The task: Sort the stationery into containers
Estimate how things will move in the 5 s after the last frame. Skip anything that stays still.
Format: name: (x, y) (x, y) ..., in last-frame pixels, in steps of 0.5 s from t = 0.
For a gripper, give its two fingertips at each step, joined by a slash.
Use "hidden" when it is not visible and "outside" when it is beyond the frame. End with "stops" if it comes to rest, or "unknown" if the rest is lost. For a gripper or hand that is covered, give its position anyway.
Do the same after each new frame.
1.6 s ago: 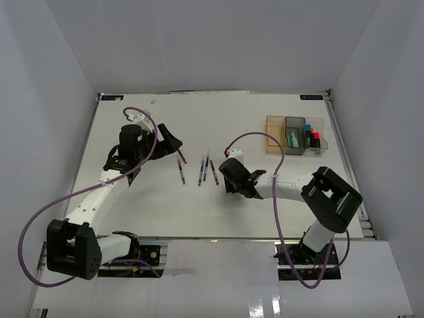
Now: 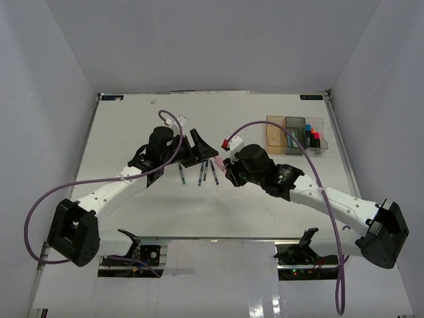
robot's left gripper: (206, 158)/(218, 153) (214, 156)/(221, 152) (216, 152)/(218, 151) (214, 151)/(218, 150) (215, 151)/(222, 149) (216, 149)/(223, 147) (208, 143)/(216, 140) (205, 147)/(210, 145) (209, 156)/(212, 154) (214, 157)/(218, 156) (216, 158)/(221, 158)

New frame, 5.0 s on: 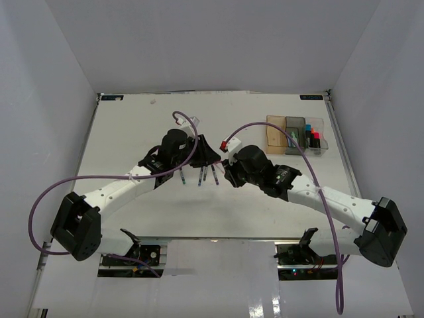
pink highlighter: (221, 166) (221, 165) (221, 164) (221, 160) (224, 157) (225, 154) (224, 155) (224, 159) stops
robot's left gripper: (216, 158)/(221, 157) (219, 161)/(223, 161) (215, 158)/(221, 158) (202, 150)/(213, 148) (212, 146)/(222, 144) (207, 134)/(220, 134) (210, 137)/(221, 138) (211, 146)/(219, 147) (214, 152)/(222, 153) (216, 150)/(222, 152) (219, 152)/(222, 152)
robot's right gripper: (226, 175)/(229, 172) (225, 173)/(229, 170) (225, 172)/(228, 169) (228, 173)/(232, 170) (227, 164)/(230, 160) (226, 160)/(230, 157) (224, 162)/(227, 158) (225, 167)/(229, 162) stops

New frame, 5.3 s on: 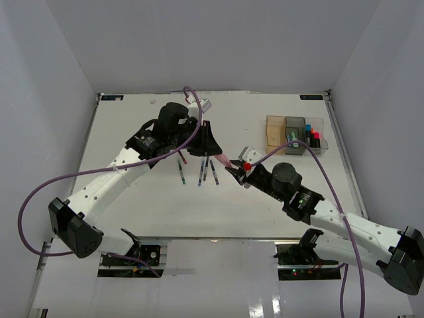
pink highlighter: (223, 160) (223, 160) (222, 161) hidden hidden (229, 156) hidden hidden (290, 136) stops
robot's left gripper: (219, 151)/(222, 151) (218, 152)/(221, 152) (216, 153)/(221, 153) (218, 157)/(226, 158) (210, 139)/(229, 140) (178, 126)/(199, 126) (152, 146)/(173, 144) (150, 145)/(171, 143) (151, 146)/(172, 143) (150, 146)/(171, 144) (142, 147)/(163, 142)
robot's right gripper: (225, 166)/(228, 162) (224, 166)/(227, 162) (223, 165)/(225, 160) (219, 160)/(222, 155) (220, 165)/(223, 161) (241, 155)/(245, 153) (283, 124)/(288, 124) (288, 137)/(298, 137) (279, 127)/(294, 127) (218, 163)/(228, 158) (199, 169)/(204, 167)

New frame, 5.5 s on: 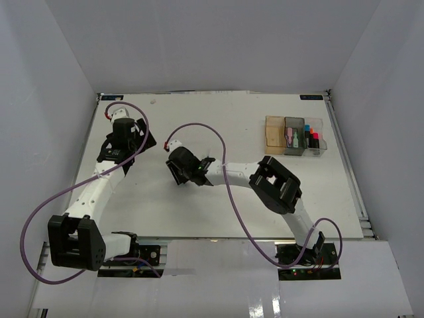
green pen: hidden hidden hidden hidden hidden (182, 170) hidden hidden hidden (275, 137) (275, 137)
robot's right gripper: (176, 176)/(181, 172) (177, 174)/(182, 170) (178, 172)/(185, 167) (182, 173)/(189, 167) (183, 174)/(185, 172) (196, 160)/(196, 160) (271, 141)/(272, 141) (272, 142)/(279, 142) (228, 134)/(237, 130) (186, 155)/(194, 150) (179, 160)/(186, 155)

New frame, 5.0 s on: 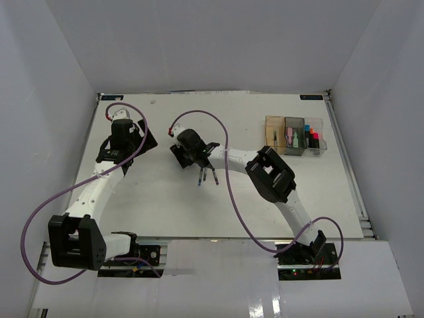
red pen: (180, 152) (180, 154) (228, 127) hidden hidden (279, 138) stops
purple pen: (214, 172) (214, 172) (214, 172) (214, 172) (214, 172) (214, 172) (214, 172) (214, 172) hidden hidden (231, 170)
robot's right gripper: (180, 161)/(187, 155) (184, 157)/(184, 157) (223, 134)/(224, 134) (281, 140)/(282, 140) (272, 134)/(279, 134) (210, 159)/(217, 156) (195, 166)/(201, 164) (196, 167)/(202, 165) (201, 164)/(207, 162) (203, 168)/(207, 167) (199, 177)/(200, 176)

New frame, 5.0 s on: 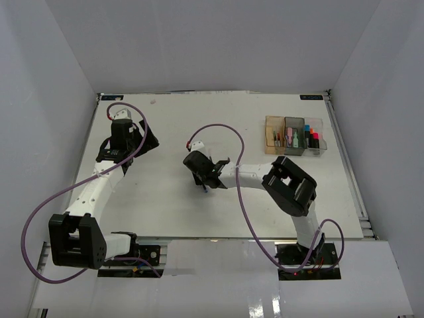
blue pen: (201, 179) hidden hidden (277, 138) stops
black pen: (213, 167) (213, 167) (213, 167) (213, 167) (213, 167) hidden hidden (220, 175) (215, 159) stops
robot's left gripper: (137, 149)/(156, 140) (137, 149)/(156, 140) (138, 149)/(156, 140) (139, 149)/(157, 140) (139, 149)/(157, 140) (139, 149)/(157, 140) (140, 149)/(158, 140) (164, 159)/(178, 152) (203, 158)/(214, 158) (216, 151)/(220, 152) (219, 151)/(220, 151)
robot's right gripper: (199, 176)/(200, 175) (248, 138)/(249, 138) (280, 128)/(281, 128) (268, 128)/(278, 127) (212, 163)/(220, 160) (210, 174)/(215, 172) (220, 179)/(221, 179) (223, 178)/(224, 178) (218, 168)/(219, 167) (217, 168)/(217, 167) (211, 173)/(220, 166)

